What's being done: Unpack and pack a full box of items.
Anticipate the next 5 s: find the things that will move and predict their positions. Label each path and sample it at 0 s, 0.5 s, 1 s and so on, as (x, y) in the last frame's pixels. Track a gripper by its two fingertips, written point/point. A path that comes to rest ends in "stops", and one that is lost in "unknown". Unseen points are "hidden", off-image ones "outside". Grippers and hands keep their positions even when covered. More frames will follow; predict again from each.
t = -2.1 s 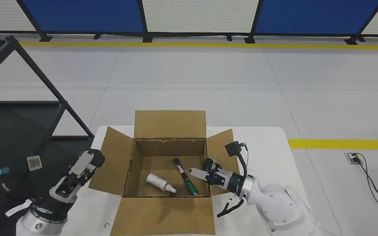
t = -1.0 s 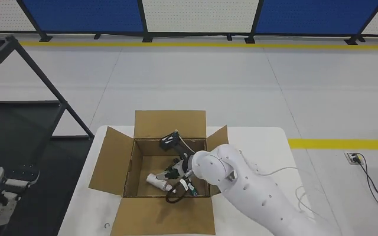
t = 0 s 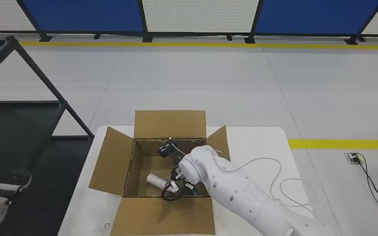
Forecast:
green-handled ratchet wrench: (185, 178) (185, 178) (185, 178) (185, 178) hidden hidden hidden (165, 163) (162, 162) (156, 160) (151, 158)
robot's left gripper: (21, 170)/outside (23, 170)/outside (29, 170)/outside (28, 170)/outside (26, 171)/outside (24, 171)/outside (23, 171)/outside (27, 170)/outside (26, 168)/outside stops
robot's right gripper: (166, 180)/(193, 161) (169, 183)/(195, 163) (175, 179)/(197, 163) (179, 178)/(191, 169) (180, 180)/(190, 172) (182, 180)/(189, 175) (183, 177)/(185, 176) (170, 169)/(172, 168) (157, 157)/(159, 156) (155, 160)/(156, 158) (151, 160)/(152, 158)

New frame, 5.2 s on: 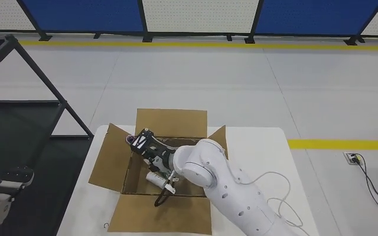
green-handled ratchet wrench: (149, 158) (159, 154) (168, 150) (178, 146) (188, 142) (198, 139) (207, 135) (211, 133) (257, 131) (273, 131) (275, 135)
robot's left gripper: (24, 168)/outside (35, 169)/outside (35, 169)/outside (28, 169)/outside (28, 169)/outside (23, 170)/outside (12, 175)/outside (13, 175)/outside (10, 178)/outside stops
robot's right gripper: (147, 159)/(149, 156) (151, 156)/(153, 153) (151, 156)/(153, 153) (160, 148)/(162, 146) (168, 145)/(170, 143) (173, 144)/(175, 142) (205, 137)/(207, 135) (207, 137)/(209, 135) (252, 132)/(255, 131) (268, 133)/(271, 132) (267, 135)/(270, 134)

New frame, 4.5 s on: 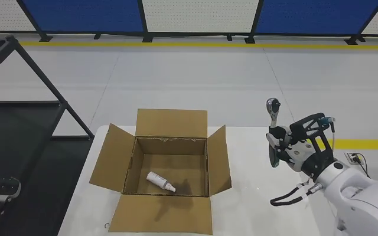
green-handled ratchet wrench: (273, 132) (275, 136) (281, 141) (283, 144) (282, 152) (282, 160) (283, 164) (284, 172) (281, 172) (277, 172) (274, 172)
robot's left gripper: (10, 178)/outside (10, 178)/outside (10, 178)/outside (10, 178)/outside (10, 178)/outside (10, 178)/outside (10, 178)/outside (10, 178)/outside (10, 178)/outside (10, 178)/outside outside
robot's right gripper: (268, 133)/(271, 132) (268, 135)/(270, 134) (278, 144)/(281, 143) (278, 144)/(281, 143) (277, 149)/(280, 148) (279, 159)/(282, 158) (279, 162)/(282, 161) (281, 170)/(283, 169) (278, 171)/(280, 170) (276, 171)/(279, 171) (271, 168)/(273, 167)

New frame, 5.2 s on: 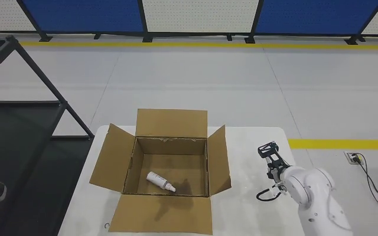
robot's left gripper: outside outside outside outside outside outside outside (19, 185)/outside (21, 185)/outside (37, 183)/(7, 183) (33, 186)/outside
robot's right gripper: (271, 168)/(273, 167) (267, 172)/(269, 171) (269, 173)/(271, 173) (269, 174)/(274, 172) (266, 167)/(275, 164) (243, 165)/(272, 142) (242, 165)/(271, 141) (190, 158)/(214, 121) (177, 159)/(198, 122) (153, 172)/(170, 136) (148, 183)/(165, 150)

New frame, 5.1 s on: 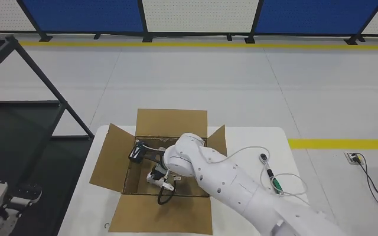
small white bottle: (160, 181) (160, 181) (160, 181) (160, 181) (160, 182) (159, 179) (165, 174) (177, 178) (175, 181) (168, 175) (155, 161)
robot's left gripper: (33, 186)/outside (46, 186)/(21, 181) (64, 184)/(49, 178) (64, 184)/(48, 178) (59, 185)/(41, 179) (58, 186)/(39, 181) (57, 186)/(39, 181) (57, 186)/(39, 181) (56, 188)/(38, 183) stops
robot's right gripper: (148, 183)/(165, 150) (148, 189)/(166, 158) (151, 189)/(168, 163) (155, 191)/(167, 172) (159, 190)/(168, 175) (162, 184)/(166, 178) (168, 178)/(171, 172) (176, 186)/(188, 169) (175, 191)/(185, 174) (173, 183)/(177, 176) (158, 167)/(162, 160)

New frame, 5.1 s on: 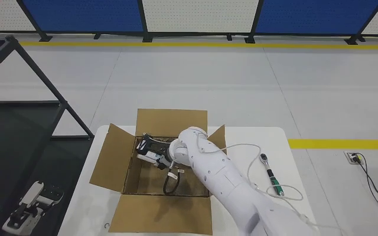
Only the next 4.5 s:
small white bottle: (152, 158) (148, 156) (150, 162) (150, 162) (146, 162) (167, 161) (187, 161) (209, 159) (238, 158) (268, 175)
robot's left gripper: (56, 187)/(38, 184) (55, 185)/(35, 182) (56, 185)/(38, 182) (56, 185)/(38, 182) (60, 187)/(43, 184) (66, 185)/(51, 182) (68, 183)/(53, 180) stops
robot's right gripper: (156, 164)/(160, 157) (148, 160)/(152, 152) (155, 170)/(161, 161) (155, 169)/(161, 160) (153, 169)/(159, 159) (173, 184)/(180, 171) (210, 172)/(218, 162) (210, 172)/(218, 162) (246, 168)/(255, 162) (279, 187)/(289, 182)

